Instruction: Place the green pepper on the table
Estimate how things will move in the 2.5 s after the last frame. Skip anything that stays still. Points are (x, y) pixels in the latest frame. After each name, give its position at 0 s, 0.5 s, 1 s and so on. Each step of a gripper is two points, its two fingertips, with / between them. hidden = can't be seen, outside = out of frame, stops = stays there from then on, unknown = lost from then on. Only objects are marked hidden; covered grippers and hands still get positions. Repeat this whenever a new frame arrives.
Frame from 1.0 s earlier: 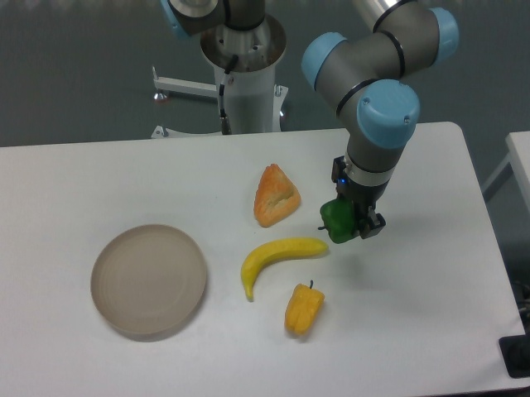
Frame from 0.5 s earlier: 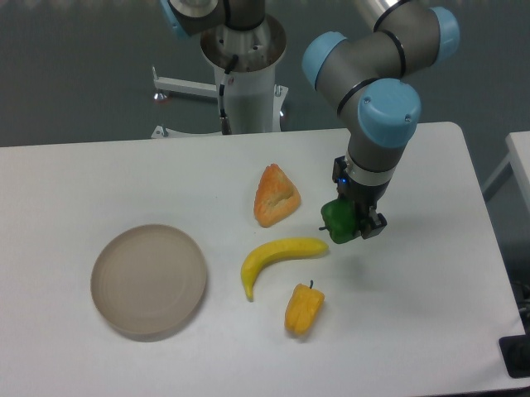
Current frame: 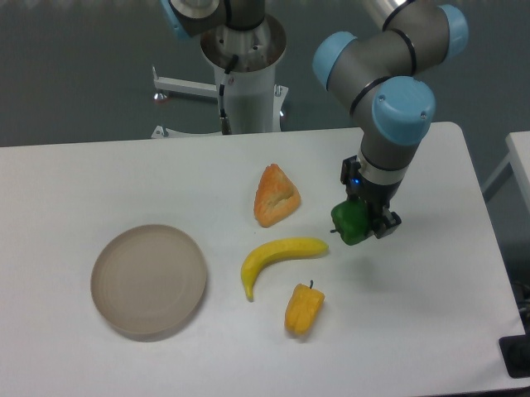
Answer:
green pepper: (355, 222) (383, 255) (374, 271) (374, 276) stops
gripper: (359, 218)/(358, 216) (387, 255)/(386, 253) (378, 274)/(374, 268) (393, 292)/(366, 256) (372, 267)/(346, 230) (348, 238)/(325, 197)

